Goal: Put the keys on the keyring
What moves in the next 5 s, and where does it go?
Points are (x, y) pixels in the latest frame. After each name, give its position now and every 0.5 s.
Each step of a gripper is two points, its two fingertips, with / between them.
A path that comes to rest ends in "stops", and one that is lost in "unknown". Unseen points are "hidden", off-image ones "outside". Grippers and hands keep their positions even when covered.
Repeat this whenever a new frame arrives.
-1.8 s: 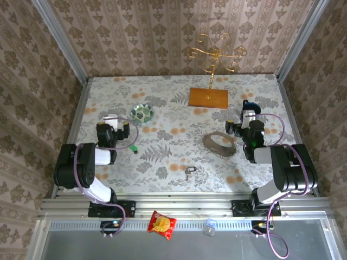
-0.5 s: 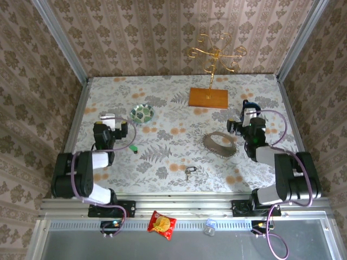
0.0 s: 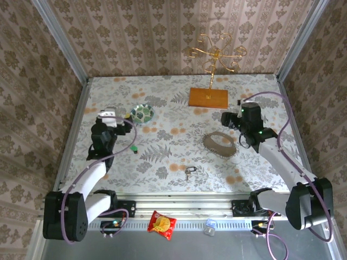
oval metal plate with keyrings: (220, 144) (220, 144) (220, 144) (220, 144) (220, 144) (217, 144) (215, 144) (213, 144) (209, 143) (206, 144) (204, 145)
robot's left gripper: (108, 114)/(127, 114) (142, 127)/(159, 131) (150, 132)/(167, 135) (150, 131)/(167, 134) (151, 131)/(167, 134) (151, 129)/(168, 132) stops
robot's right gripper: (225, 116)/(240, 117) (210, 143)/(222, 143) (228, 138)/(240, 141) (232, 141)/(240, 146) (233, 142)/(240, 147) (227, 151)/(238, 156) (204, 150)/(214, 153) (224, 144)/(235, 147) (213, 150)/(224, 152) (201, 153)/(212, 155) (206, 141)/(214, 134)

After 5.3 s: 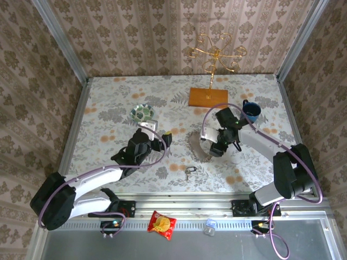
oval metal plate with keyrings: (202, 146) (202, 146) (202, 146) (201, 146) (200, 146) (200, 149) (202, 153) (197, 155) (187, 155) (184, 155) (185, 156)
robot's left gripper: (151, 128)/(169, 132) (148, 128)/(165, 133) (146, 126)/(164, 131) (145, 128)/(163, 133) (143, 128)/(161, 133) (141, 127)/(159, 133) (152, 121)/(165, 132) (178, 131)/(182, 142) (186, 140)/(187, 148) (182, 141)/(183, 151) (182, 145)/(183, 152)
robot's right gripper: (211, 152)/(214, 142) (213, 157)/(213, 149) (212, 158)/(212, 150) (212, 158)/(211, 154) (211, 159)/(211, 157) (208, 154)/(208, 154) (205, 147)/(205, 147) (198, 150)/(198, 149) (189, 151)/(189, 151) (188, 148)/(188, 148) (185, 147)/(185, 147)

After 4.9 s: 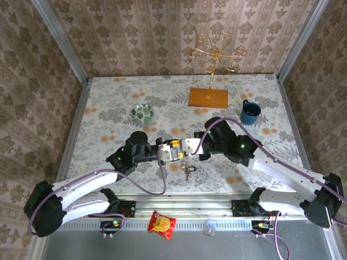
oval metal plate with keyrings: (184, 155) (185, 156) (181, 154) (180, 152) (177, 132) (173, 140) (169, 146) (168, 143) (170, 148) (177, 149) (180, 153)
robot's left gripper: (182, 145)/(183, 153) (183, 147)/(183, 150) (181, 149)/(181, 149) (179, 144)/(180, 144) (174, 122)/(174, 122) (170, 126)/(170, 126) (171, 135)/(171, 135) (170, 139)/(170, 139) (161, 143)/(168, 132) (154, 128)/(165, 133) (172, 143)/(174, 149)
robot's right gripper: (185, 147)/(185, 146) (184, 148)/(184, 147) (193, 147)/(194, 139) (189, 151)/(190, 145) (174, 155)/(176, 150) (169, 136)/(172, 132) (174, 137)/(177, 133) (171, 140)/(173, 137) (171, 140)/(172, 140) (180, 142)/(180, 141) (184, 149)/(184, 149)

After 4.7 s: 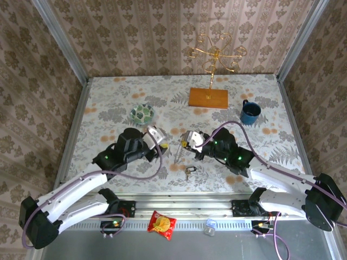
oval metal plate with keyrings: (179, 150) (180, 155) (181, 158) (181, 159) stops
robot's left gripper: (160, 136)/(166, 144) (175, 145)/(176, 152) (178, 148)/(178, 153) (179, 151)/(179, 151) stops
robot's right gripper: (182, 143)/(182, 142) (183, 149)/(184, 149) (181, 152)/(181, 151) (184, 153)/(184, 146) (184, 155)/(185, 149) (182, 155)/(183, 151) (183, 155)/(183, 150) (182, 154)/(182, 151) (182, 153)/(182, 152) (182, 154)/(182, 152) (180, 152)/(180, 149)

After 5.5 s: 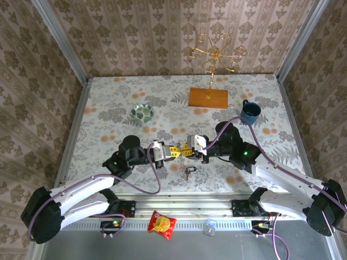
oval metal plate with keyrings: (182, 161) (181, 162) (181, 163) (177, 161) (170, 158) (158, 152) (158, 152) (161, 154) (161, 154) (164, 158) (171, 162)
key with black tag: (190, 172) (190, 172) (190, 172) (190, 172) (190, 172) (190, 172) (190, 172) (190, 172) (189, 171) (188, 163) (185, 154)
robot's left gripper: (180, 152)/(180, 152) (179, 150)/(179, 153) (179, 152)/(179, 154) (177, 151)/(177, 151) (167, 148)/(167, 148) (155, 144)/(155, 144) (155, 145)/(155, 145) (156, 145)/(156, 145) (156, 145)/(156, 145) (158, 147)/(158, 147) (170, 154)/(170, 155)
robot's right gripper: (182, 153)/(182, 151) (182, 154)/(182, 153) (180, 155)/(180, 154) (187, 149)/(190, 140) (194, 157)/(199, 155) (184, 169)/(191, 168) (185, 169)/(192, 168) (185, 168)/(188, 167) (187, 168)/(187, 168) (186, 158)/(186, 158) (187, 152)/(187, 151)

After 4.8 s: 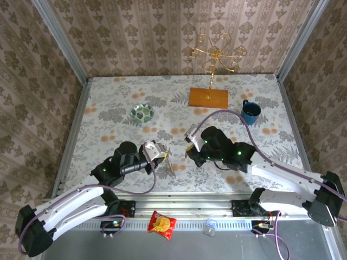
oval metal plate with keyrings: (169, 161) (173, 162) (175, 163) (176, 163) (176, 162) (179, 162) (183, 162) stops
key with black tag: (187, 153) (182, 155) (180, 154) (178, 154) (177, 153) (182, 147) (190, 139) (199, 142) (211, 151) (222, 161) (221, 161)
robot's left gripper: (166, 153)/(166, 154) (173, 155)/(173, 155) (174, 155)/(174, 155) (174, 154)/(174, 154) (174, 154)/(175, 154) (176, 152)/(176, 152) (175, 150)/(175, 150) (167, 142)/(173, 147) (183, 139)/(191, 141) (185, 144)/(193, 145) (183, 145)/(190, 145)
robot's right gripper: (187, 151)/(187, 151) (183, 152)/(183, 152) (180, 153)/(180, 152) (178, 152)/(178, 152) (177, 151)/(178, 151) (180, 145)/(180, 145) (181, 138)/(182, 138) (209, 149)/(210, 148) (219, 157)/(219, 157) (222, 158)/(223, 158) (222, 158)/(223, 158)

